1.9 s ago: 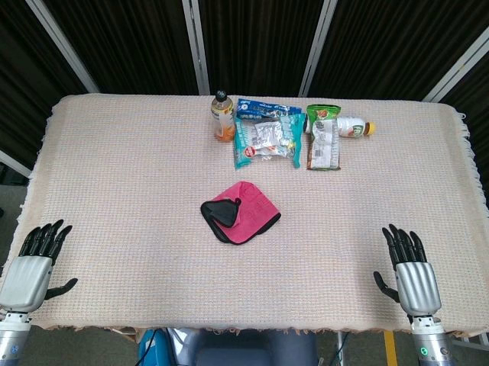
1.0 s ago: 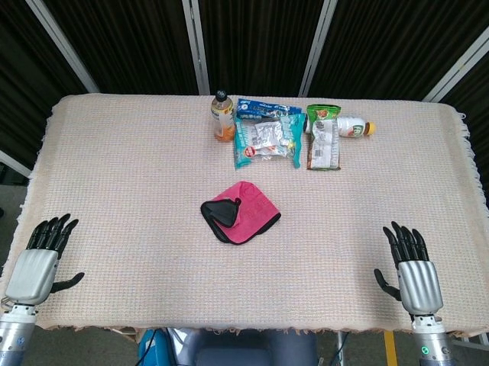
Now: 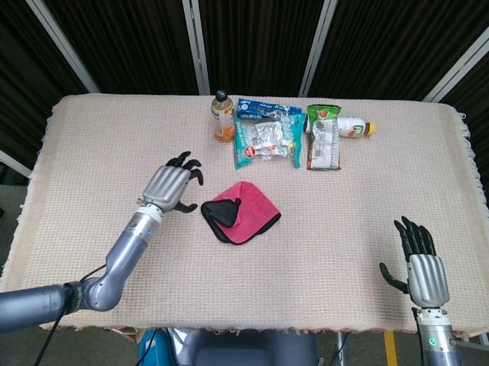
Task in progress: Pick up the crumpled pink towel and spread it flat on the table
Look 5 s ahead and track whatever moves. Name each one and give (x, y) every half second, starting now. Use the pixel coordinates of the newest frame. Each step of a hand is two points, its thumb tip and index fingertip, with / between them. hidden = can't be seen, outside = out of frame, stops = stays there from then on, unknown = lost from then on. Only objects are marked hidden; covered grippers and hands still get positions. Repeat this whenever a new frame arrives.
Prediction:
pink towel with black trim: (241, 213) (241, 213) (241, 213) (241, 213) (242, 213) (244, 212) (254, 207) (271, 187) (280, 172) (294, 175) (306, 174)
left robot hand: (196, 205)/(202, 185) (224, 205)/(227, 194) (235, 204)/(236, 199) (235, 205)/(233, 202) (233, 207)/(232, 204) (234, 203)/(233, 199) (252, 179)/(254, 172) (278, 157)/(280, 151) (287, 153)/(287, 146) (303, 156)/(303, 150) (315, 154)/(315, 149)
right robot hand: (381, 263)/(395, 220) (386, 261)/(402, 219) (388, 260)/(405, 218) (386, 260)/(404, 218) (384, 261)/(401, 219) (382, 262)/(399, 219) (379, 260)/(395, 217) (376, 252)/(394, 208) (365, 240)/(384, 196) (325, 220)/(342, 175) (308, 219)/(323, 176)

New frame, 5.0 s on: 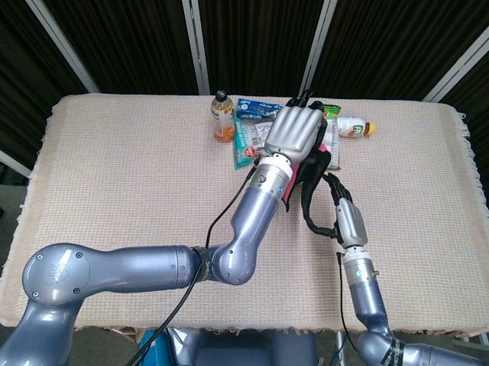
pink towel with black trim: (306, 174) (311, 173) (311, 174) (309, 175) (308, 177) (311, 179) (310, 180) (306, 178) (301, 178) (294, 180) (291, 176)
left robot hand: (315, 154)/(315, 149) (320, 152)/(319, 148) (320, 153)/(320, 149) (319, 156)/(320, 152) (318, 158)/(318, 154) (321, 161)/(321, 156) (319, 161)/(320, 156) (314, 160)/(315, 156) (309, 159)/(309, 156) (294, 162)/(296, 158) (265, 163)/(267, 157)
right robot hand: (308, 219)/(323, 176) (305, 220)/(319, 188) (302, 221)/(312, 203) (299, 221)/(304, 211) (296, 219)/(300, 211) (296, 217)/(300, 210) (300, 218)/(304, 211) (302, 218)/(307, 211) (303, 217)/(308, 211) (316, 207)/(321, 198) (336, 191)/(341, 178)

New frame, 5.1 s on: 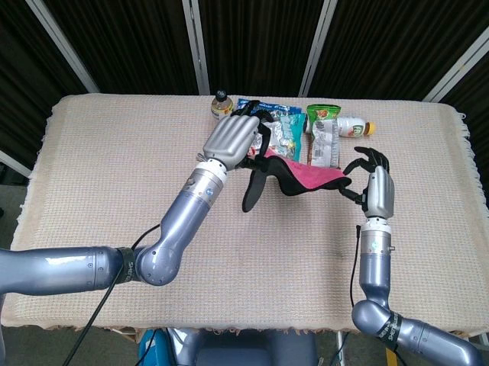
pink towel with black trim: (290, 175) (275, 175) (267, 172) (263, 176) (264, 194) (265, 211) (263, 223) (269, 230) (271, 231) (272, 237) (272, 244)
left robot hand: (258, 163)/(261, 156) (224, 167)/(225, 160) (214, 162)/(216, 156) (212, 168)/(213, 162) (212, 192)/(211, 187) (207, 230)/(203, 226) (204, 244)/(199, 240) (200, 245)/(191, 248) (197, 249)/(188, 252) (191, 252)/(184, 254) (185, 259)/(184, 248)
right robot hand: (340, 188)/(345, 174) (336, 185)/(341, 170) (320, 179)/(325, 165) (314, 182)/(319, 167) (316, 201)/(321, 191) (313, 235)/(317, 226) (319, 250)/(322, 242) (317, 265)/(321, 257) (315, 274)/(319, 266) (315, 289)/(317, 280) (313, 300)/(313, 270)

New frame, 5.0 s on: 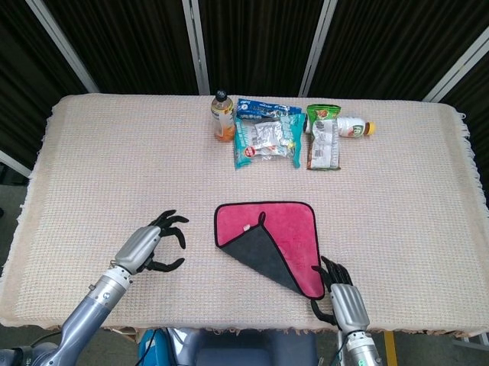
left robot hand: (184, 259)/(184, 248) (180, 256)/(184, 233) (186, 246)/(189, 222) (208, 244)/(213, 225) (239, 239)/(250, 219) (258, 232)/(266, 221) (263, 232)/(270, 224) (259, 230)/(263, 225) (257, 231)/(260, 228) (255, 238)/(258, 233) (244, 258)/(248, 251)
right robot hand: (313, 300)/(313, 268) (319, 299)/(322, 259) (336, 281)/(345, 240) (349, 271)/(362, 229) (353, 268)/(366, 227) (357, 263)/(373, 222) (360, 260)/(377, 220) stops

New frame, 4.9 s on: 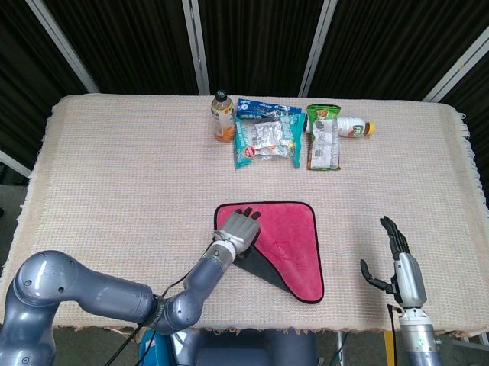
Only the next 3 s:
left robot hand: (248, 252)/(252, 245) (233, 275)/(238, 268) (225, 295)/(229, 290) (222, 295)/(240, 263) (202, 277)/(222, 226) (139, 264)/(144, 210) (87, 274)/(82, 221)
right robot hand: (362, 260)/(380, 219) (362, 259)/(381, 218) (362, 259)/(380, 218) (363, 259)/(381, 218) (361, 260)/(379, 220) (362, 262)/(377, 221) (379, 265)/(390, 225)

